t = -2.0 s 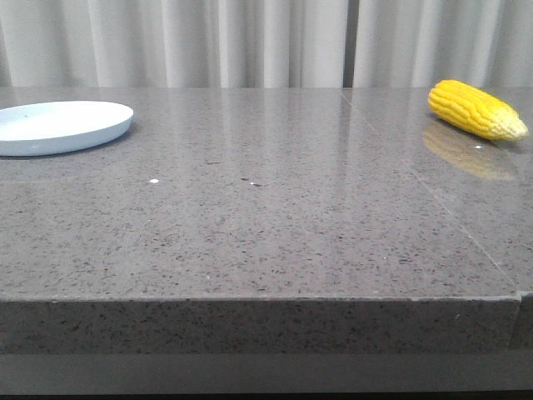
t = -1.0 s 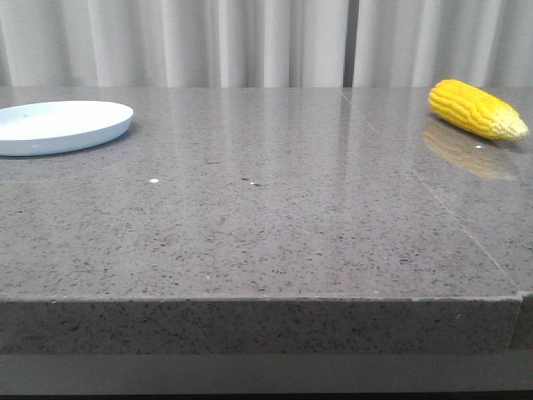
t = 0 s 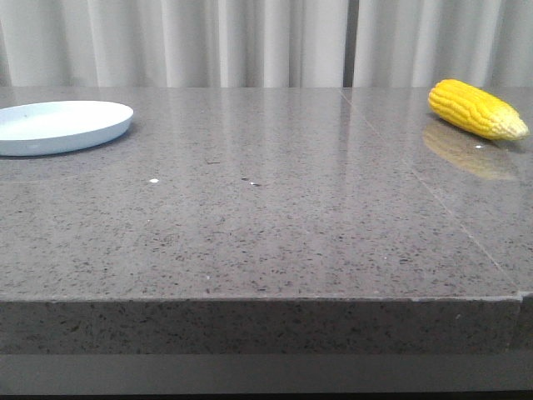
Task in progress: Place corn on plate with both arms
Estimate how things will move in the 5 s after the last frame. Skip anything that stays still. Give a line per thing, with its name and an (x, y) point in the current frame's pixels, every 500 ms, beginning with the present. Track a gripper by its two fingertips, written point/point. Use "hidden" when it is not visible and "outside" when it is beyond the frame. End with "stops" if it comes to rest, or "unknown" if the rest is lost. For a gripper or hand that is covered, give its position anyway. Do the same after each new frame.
light blue plate: (52, 127) (52, 127) (52, 127) (52, 127) (52, 127) (52, 127) (56, 126) (58, 78) (167, 45) (240, 145) (247, 159)
robot's left gripper: outside outside outside outside outside outside outside outside outside (177, 99)/(177, 98) (167, 104)/(197, 93)

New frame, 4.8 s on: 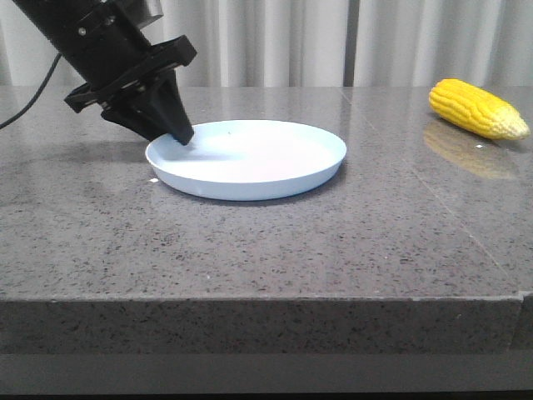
yellow corn cob: (476, 110) (476, 110) (476, 110) (476, 110) (476, 110) (476, 110) (477, 110) (480, 110) (435, 83) (348, 32) (275, 38)
robot's left gripper: (177, 112)/(190, 107) (146, 6)/(182, 0) outside outside outside stops
robot's right gripper: outside outside outside outside outside outside (480, 63)/outside (454, 111)/(498, 110) (461, 83)/(495, 84) outside (229, 20)/(268, 29)

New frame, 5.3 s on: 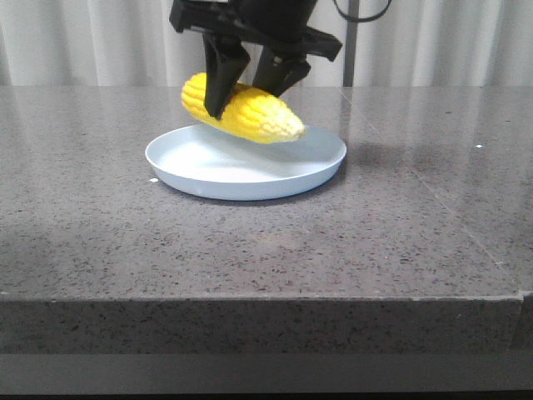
light blue plate: (247, 159) (236, 160) (225, 160) stops
yellow corn cob: (242, 109) (244, 117) (246, 124) stops
robot's right gripper: (221, 110)/(256, 113) (228, 131)/(279, 133) outside outside outside outside outside outside stops

